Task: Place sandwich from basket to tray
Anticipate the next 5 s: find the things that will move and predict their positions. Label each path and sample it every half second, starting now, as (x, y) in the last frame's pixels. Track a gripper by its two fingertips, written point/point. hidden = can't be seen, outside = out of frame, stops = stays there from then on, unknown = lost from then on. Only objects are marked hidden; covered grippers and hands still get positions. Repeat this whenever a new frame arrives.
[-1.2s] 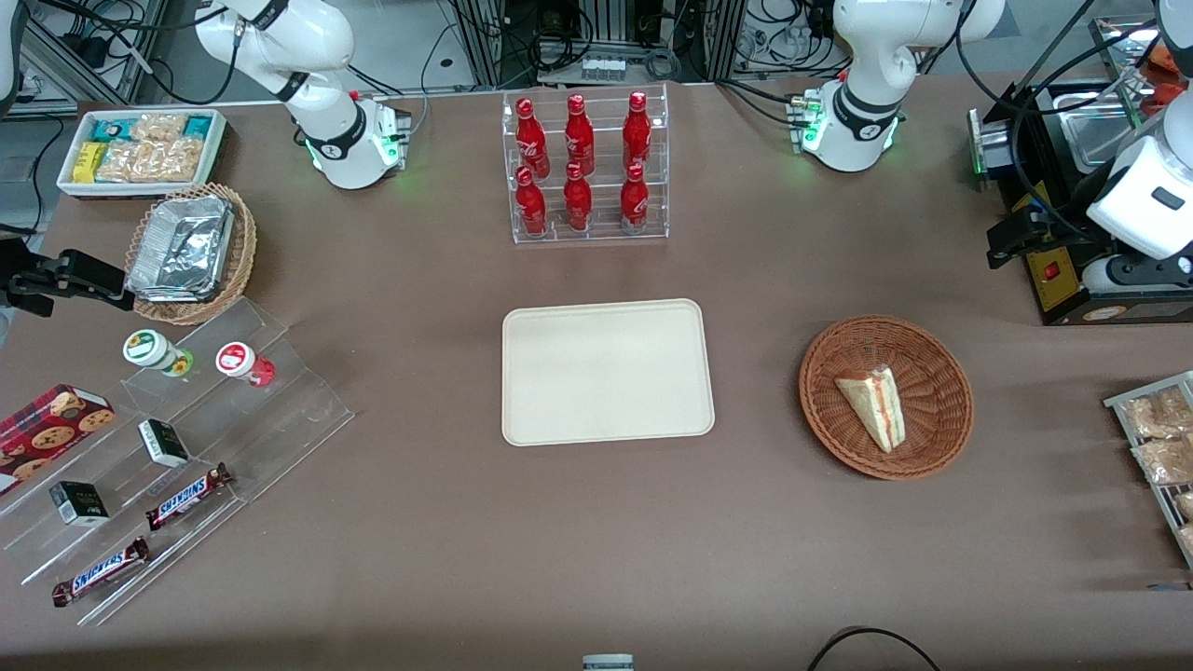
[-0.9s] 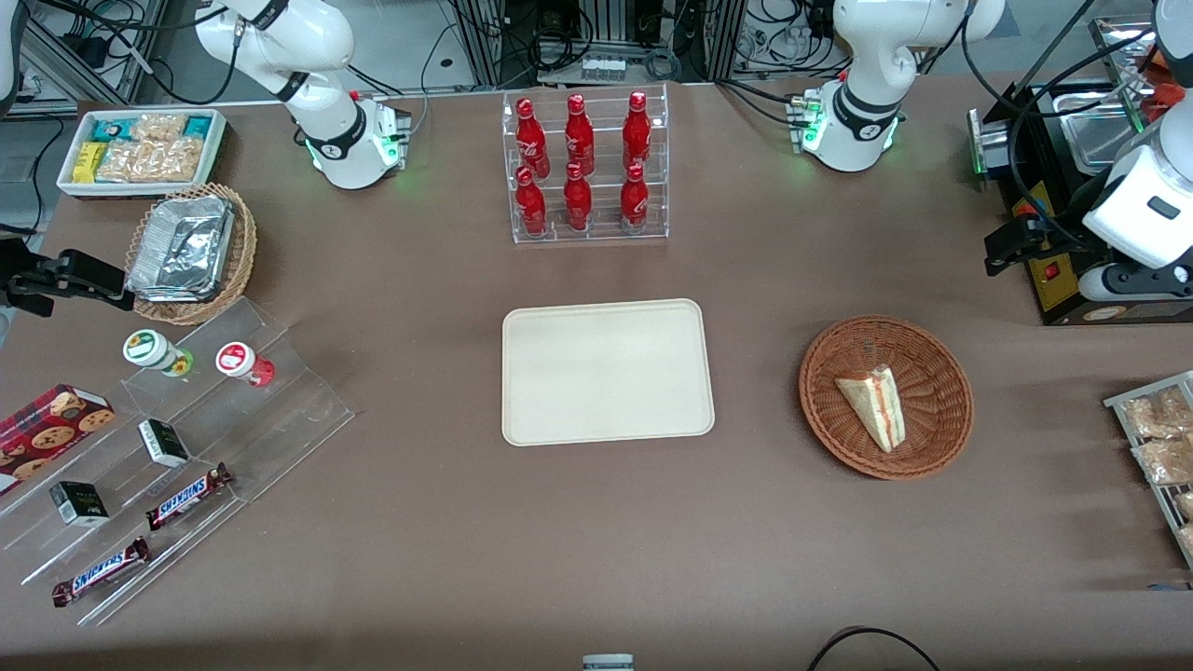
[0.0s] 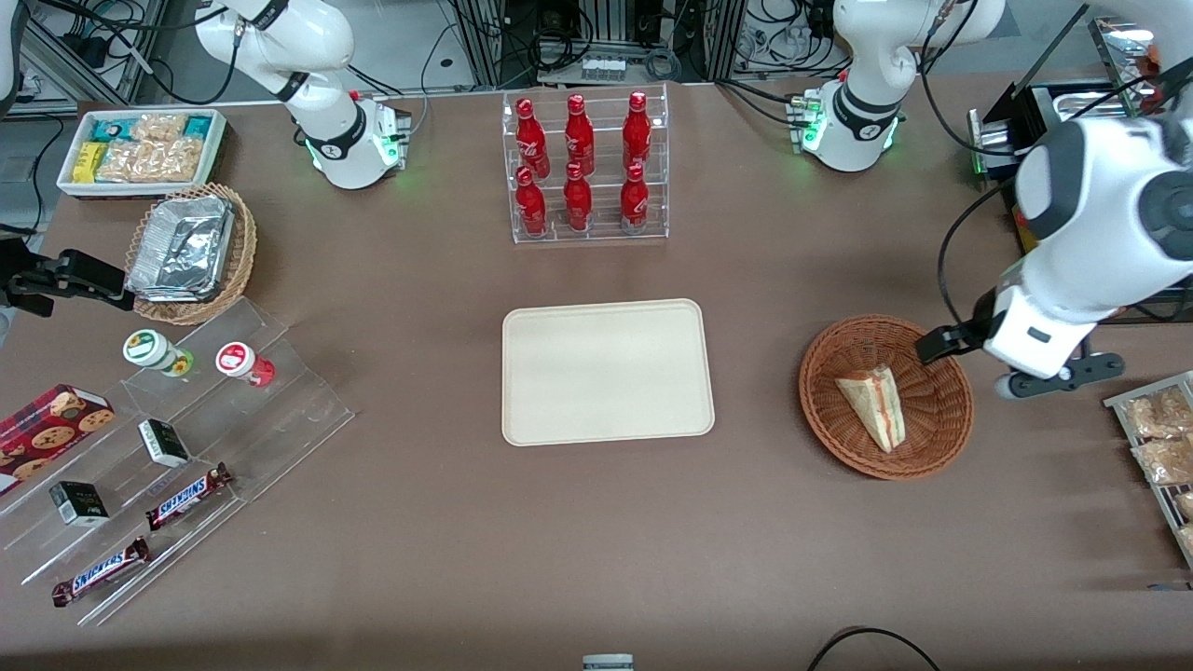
wrapped triangular sandwich: (874, 404) (874, 404) (874, 404) (874, 404) (878, 404) (864, 398) (801, 387) (704, 382) (607, 377) stops
gripper: (925, 359)/(986, 344) (880, 378)/(930, 357) (856, 383)/(901, 363) (850, 389)/(894, 370) (858, 391)/(882, 380) (887, 372)/(898, 367) (780, 356)/(790, 354) (659, 349)/(669, 349) (603, 348)/(612, 348) (599, 346)/(607, 346) (584, 348)/(622, 346)

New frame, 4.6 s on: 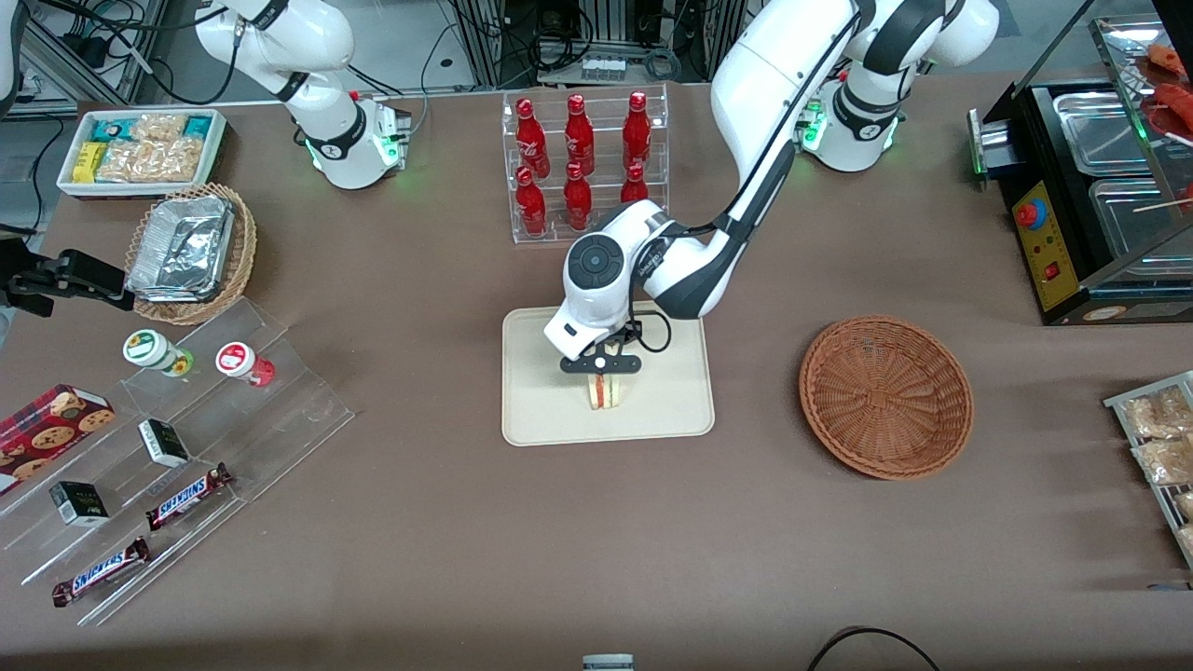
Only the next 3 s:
gripper: (598, 346)/(608, 346) (583, 345)/(629, 343) (647, 336)/(706, 325) (778, 305)/(846, 289) (899, 274)/(972, 263) (977, 248)/(1051, 241) (990, 245)/(1065, 240)

